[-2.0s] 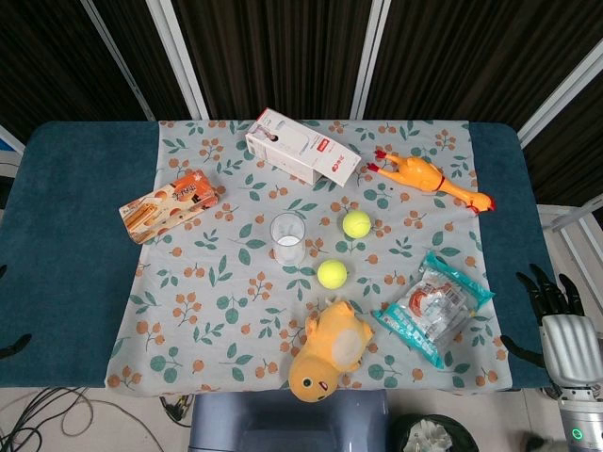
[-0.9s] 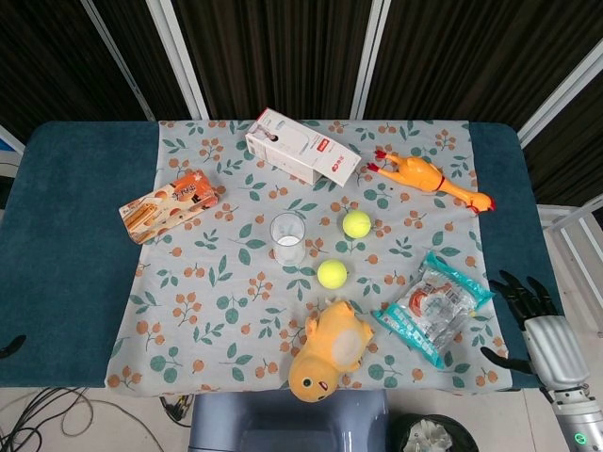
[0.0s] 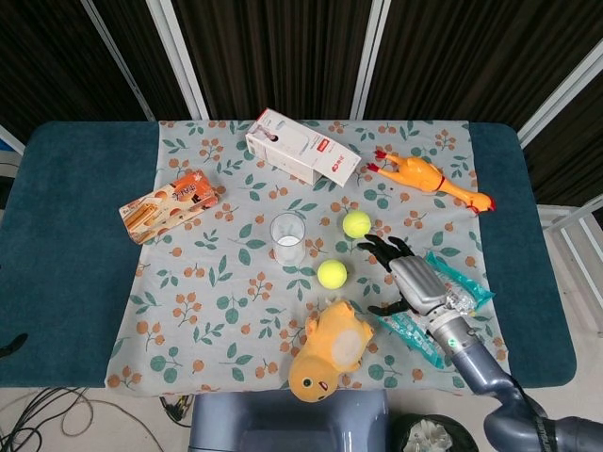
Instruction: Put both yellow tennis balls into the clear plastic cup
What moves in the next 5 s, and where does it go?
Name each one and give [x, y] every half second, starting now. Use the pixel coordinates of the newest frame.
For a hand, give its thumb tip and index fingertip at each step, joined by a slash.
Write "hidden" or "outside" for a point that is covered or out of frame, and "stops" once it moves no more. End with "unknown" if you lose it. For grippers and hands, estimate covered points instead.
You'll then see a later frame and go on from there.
yellow tennis ball: [332, 274] [332, 274] [332, 274] [332, 274] [329, 277] [325, 279] [336, 268] [378, 229] [331, 217] [284, 218] [285, 229]
right robot hand: [369, 308]/[358, 245] [340, 300]/[332, 243] [331, 296]/[324, 248] [331, 298]/[324, 256] [328, 298]/[320, 260] [321, 296]/[317, 264] [331, 284]/[328, 254] [369, 246]/[370, 212] [324, 235]/[322, 201] [278, 237]/[275, 202] [281, 244]/[276, 211]

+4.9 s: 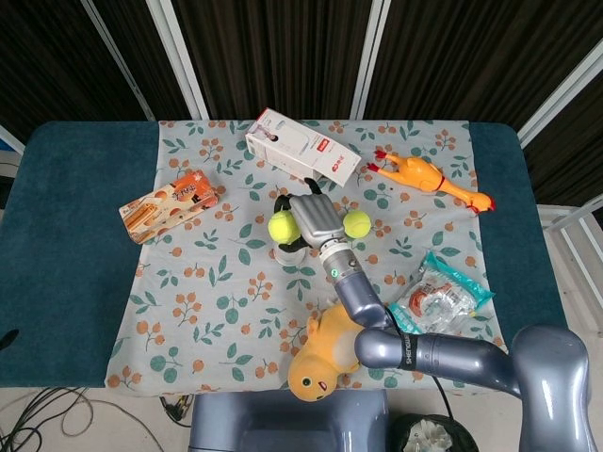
yellow tennis ball: [285, 227] [286, 240] [288, 246] stops
yellow tennis ball: [356, 224] [356, 224] [356, 224] [356, 224] [356, 224] [356, 224] [354, 223] [353, 222] [352, 224] [356, 215] [357, 192]
right robot hand: [280, 245]/[275, 212] [285, 235]/[279, 204] [292, 224]/[285, 193] [340, 226]/[335, 189] [373, 236]/[373, 201] [366, 240]/[366, 206] [355, 242]/[354, 208] [347, 238]/[345, 204] [344, 236]/[344, 209] [347, 228]/[347, 202] [348, 207]/[348, 177]

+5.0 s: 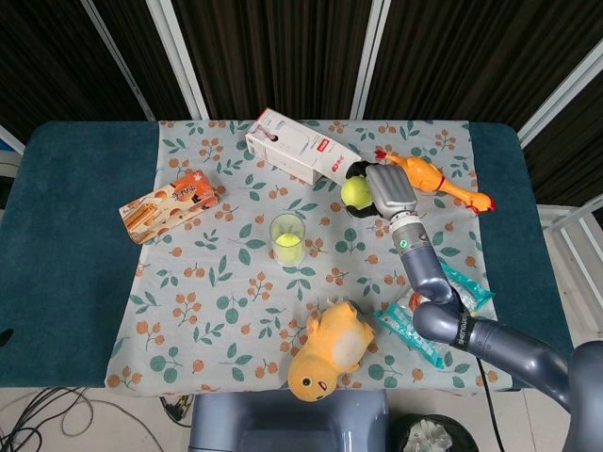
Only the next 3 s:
yellow tennis ball: [357, 192] [301, 206] [288, 219] [294, 221] [286, 234] stops
right robot hand: [348, 207]/[348, 177] [295, 222]/[288, 191] [282, 236]/[275, 204] [289, 239]/[281, 205] [295, 234]/[285, 198] [335, 220]/[322, 175] [443, 280]/[432, 233]

